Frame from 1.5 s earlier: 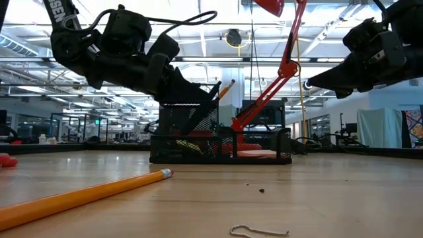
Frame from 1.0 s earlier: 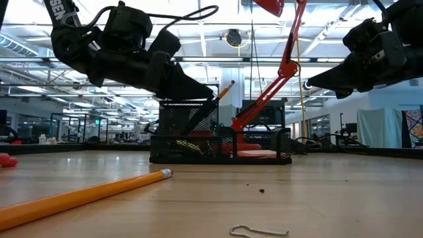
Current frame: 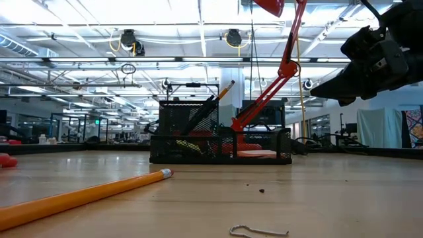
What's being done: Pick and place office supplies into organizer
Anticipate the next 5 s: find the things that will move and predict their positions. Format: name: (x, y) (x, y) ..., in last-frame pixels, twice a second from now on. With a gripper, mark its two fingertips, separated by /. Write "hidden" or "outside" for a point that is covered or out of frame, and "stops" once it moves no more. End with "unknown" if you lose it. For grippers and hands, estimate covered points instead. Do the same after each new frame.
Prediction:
robot's left gripper: outside (49, 28)/(22, 8) outside outside outside outside outside outside outside outside (85, 64)/(79, 63)

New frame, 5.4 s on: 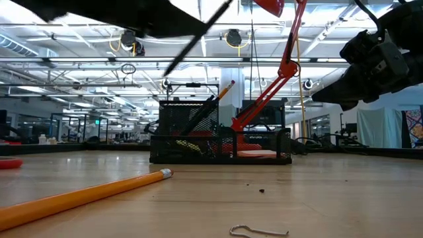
black pen: (200, 35) (203, 81) (192, 99) (196, 107) (190, 120) stops
robot's left gripper: (205, 29)/(205, 29) (215, 71)/(215, 71) (202, 92)/(202, 92) (206, 102)/(206, 102) (205, 100)/(206, 100) (167, 58)/(163, 56) outside (111, 40)/(106, 36) (121, 43)/(115, 38) (121, 58)/(115, 54) (118, 64)/(108, 56)
robot's right gripper: (313, 109)/(313, 109) (314, 110)/(314, 110) (313, 108)/(313, 108) (313, 108)/(313, 108) (313, 109)/(313, 109) (313, 110)/(313, 110) (311, 94)/(311, 94) (311, 86)/(311, 86) stops

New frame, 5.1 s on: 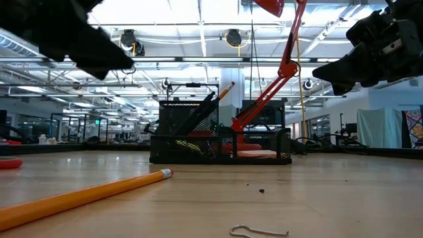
yellow pencil: (75, 198) (75, 198) (75, 198) (75, 198) (76, 198) (78, 198) (82, 200) (81, 200) (80, 196) (85, 181) (99, 164)
robot's left gripper: (129, 64)/(119, 56) (118, 58)/(107, 37) (152, 29)/outside (138, 120)/(154, 110) (135, 159)/(152, 154) (154, 183)/(172, 182) (127, 200)/(141, 203) (123, 226)/(132, 237) (118, 217)/(121, 228) (110, 224)/(109, 227) (150, 196)/(150, 196)
robot's right gripper: (314, 84)/(314, 85) (316, 94)/(316, 94) (316, 96)/(316, 96) (314, 97)/(314, 97) (318, 110)/(318, 110) (318, 110)/(318, 110) (318, 112)/(318, 112) (318, 112)/(318, 112) (318, 112)/(318, 112) (316, 106)/(316, 106) (317, 108)/(317, 108)

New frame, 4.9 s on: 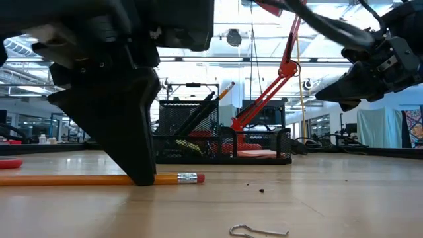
yellow pencil: (89, 180) (140, 100) (192, 21) (210, 16) (211, 50) (199, 89) (203, 112) stops
robot's left gripper: (137, 213)/(137, 214) (214, 96)/(214, 95) outside outside (225, 14)/(225, 13) (205, 63)/(205, 63) (191, 83)/(191, 83) (162, 75)/(162, 75) (134, 54)/(134, 54) (132, 58)/(132, 58) (134, 44)/(134, 44)
robot's right gripper: (317, 108)/(317, 108) (317, 109)/(317, 109) (317, 111)/(317, 111) (319, 115)/(319, 115) (320, 116)/(320, 116) (319, 117)/(319, 117) (319, 117)/(319, 117) (321, 121)/(321, 121) (320, 102)/(320, 102) (319, 70)/(319, 70) (316, 57)/(316, 57)

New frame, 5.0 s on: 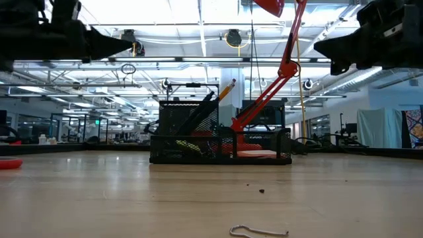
red-handled scissors: (8, 163) (8, 163) (8, 163) (8, 163) (8, 163) (8, 163) (8, 163) (8, 163) (8, 163) (7, 163) (18, 124)
robot's left gripper: (134, 44)/(134, 44) (113, 55)/(113, 55) (106, 78)/(105, 78) (106, 79)/(105, 79) (107, 76)/(105, 76) (90, 72)/(87, 71) (64, 64)/(60, 63) outside outside outside (4, 146)/outside
robot's right gripper: (316, 57)/(316, 57) (320, 49)/(320, 49) (320, 45)/(320, 45) (317, 64)/(317, 64) (317, 61)/(317, 61) (313, 66)/(313, 66) stops

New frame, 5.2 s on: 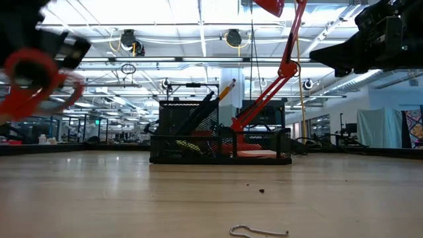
red-handled scissors: (25, 97) (122, 24) (163, 47) (196, 75) (200, 99) (202, 104) stops
robot's left gripper: (47, 94)/(40, 94) outside outside (208, 48)/(208, 47) (213, 80)/(212, 80) (211, 91)/(207, 91) (203, 47)/(200, 46) (136, 2)/(135, 2) (111, 19)/(111, 19) (109, 36)/(109, 36) (104, 40)/(104, 40)
robot's right gripper: (312, 66)/(312, 66) (312, 66)/(312, 66) (312, 65)/(312, 65) (312, 65)/(312, 65) (312, 65)/(312, 65) (311, 67)/(311, 67) (311, 67)/(311, 67) (311, 67)/(311, 67) (309, 69)/(309, 69) (313, 70)/(313, 70) (320, 62)/(320, 62)

